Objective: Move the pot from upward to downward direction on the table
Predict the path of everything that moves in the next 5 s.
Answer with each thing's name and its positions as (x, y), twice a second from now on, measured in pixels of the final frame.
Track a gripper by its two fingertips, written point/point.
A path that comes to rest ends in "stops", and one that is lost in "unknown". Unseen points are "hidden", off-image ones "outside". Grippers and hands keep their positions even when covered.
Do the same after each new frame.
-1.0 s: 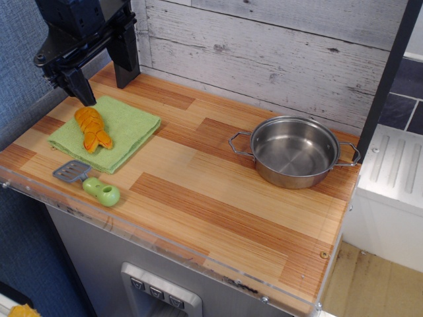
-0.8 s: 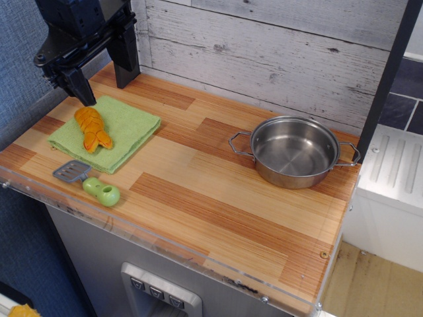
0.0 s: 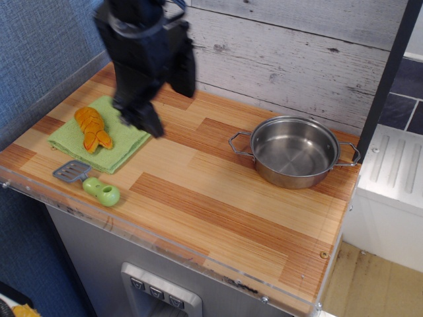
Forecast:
silver pot with two handles: (295, 151) (295, 151) (295, 151) (295, 150) (295, 149) (297, 151) (291, 129) (247, 143) (202, 158) (185, 176) (176, 186)
black robot gripper: (159, 135)/(189, 96) (214, 161)/(245, 123) (245, 182)/(278, 151) (255, 182)/(277, 160) (266, 182)/(276, 170) (264, 182)/(274, 169) (250, 158)/(262, 145) (202, 171)/(214, 160) (153, 183)/(167, 176) (138, 200)/(152, 193) (130, 210)/(143, 204)

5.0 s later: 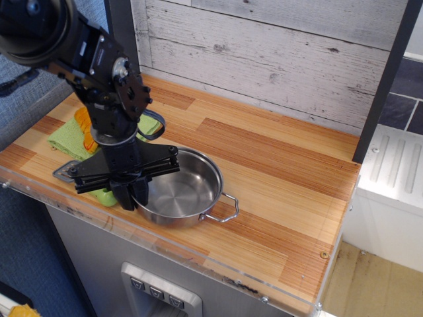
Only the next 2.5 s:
black robot gripper: (130, 210)/(143, 204) (124, 217)/(145, 209) (114, 216)/(164, 205) (113, 195)/(168, 183) (124, 129)/(184, 118) (124, 127)/(184, 115)

